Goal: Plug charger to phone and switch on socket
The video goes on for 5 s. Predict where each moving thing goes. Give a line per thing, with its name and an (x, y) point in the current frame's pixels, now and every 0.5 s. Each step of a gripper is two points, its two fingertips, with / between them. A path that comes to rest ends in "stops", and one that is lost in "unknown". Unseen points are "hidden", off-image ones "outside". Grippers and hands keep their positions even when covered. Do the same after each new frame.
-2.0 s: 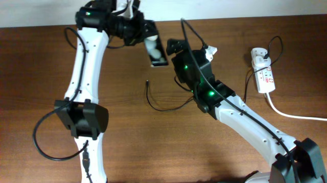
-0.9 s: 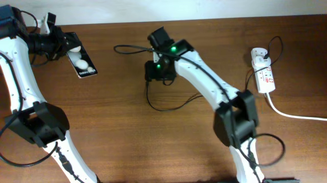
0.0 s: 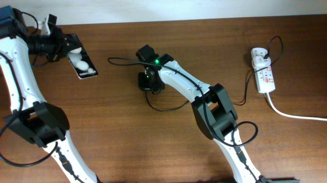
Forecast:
black Galaxy phone: (81, 56) (86, 58) (113, 58) (127, 49) (138, 41) (146, 37) (153, 37) stops
black charger cable: (220, 98) (225, 97) (236, 99) (234, 100) (229, 99) (221, 95) (216, 94) stops
robot's left gripper: (82, 46)/(82, 45) (88, 48)/(89, 47) (119, 47)/(119, 47) (137, 39)/(138, 39) (147, 25)/(147, 24) (149, 21)/(149, 21) (162, 25)/(162, 25) stops
robot's right gripper: (143, 89)/(146, 89) (157, 83)/(157, 83) (192, 82)/(192, 82) (185, 98)/(185, 98) (182, 93)/(182, 93) (155, 84)/(155, 84) (155, 80)/(156, 80) (157, 76)/(157, 76) stops

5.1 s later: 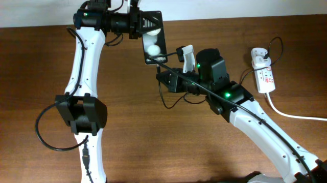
black Galaxy phone: (154, 38) (155, 38) (155, 38) (156, 40) (156, 46) (145, 71) (142, 82) (141, 89) stops
robot's left gripper: (162, 25)/(162, 25) (163, 25)/(163, 25) (165, 26)/(166, 26) (165, 28)/(165, 27) (167, 31)/(167, 30) (148, 61)/(148, 61) (148, 81)/(149, 80) (144, 82)/(150, 80) (132, 81)/(142, 79) (111, 42)/(132, 40) (104, 39)/(131, 37)
robot's right gripper: (159, 76)/(159, 76) (159, 76)/(159, 76) (159, 75)/(159, 75) (158, 74)/(158, 74) (165, 76)/(174, 77) (171, 84)/(183, 86) (171, 85)/(183, 87) (171, 85)/(183, 87) (171, 85)/(183, 87) (208, 83)/(216, 85) (295, 68)/(295, 68)

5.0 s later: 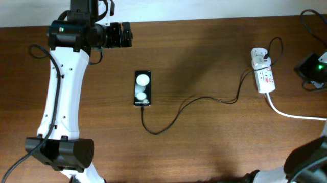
robot's right gripper: (295, 68)/(295, 68) (283, 67)/(283, 68) (269, 66)/(269, 67) (268, 67)/(268, 67) (268, 67)/(268, 67) (268, 67)/(268, 67) (266, 69)/(266, 69) (271, 62)/(271, 62) (237, 113)/(264, 109) (254, 98)/(288, 96) (240, 105)/(269, 106)

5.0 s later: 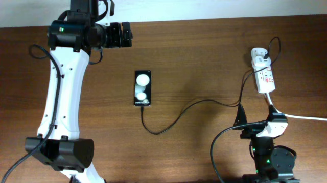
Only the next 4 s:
robot's left gripper: (104, 39)/(131, 37) (104, 39)/(131, 37) (104, 39)/(131, 37) (98, 55)/(126, 53) (97, 82)/(125, 87) (98, 108)/(125, 115) (97, 113)/(124, 120) stops
robot's right gripper: (240, 104)/(269, 105) (237, 108)/(264, 109) stops

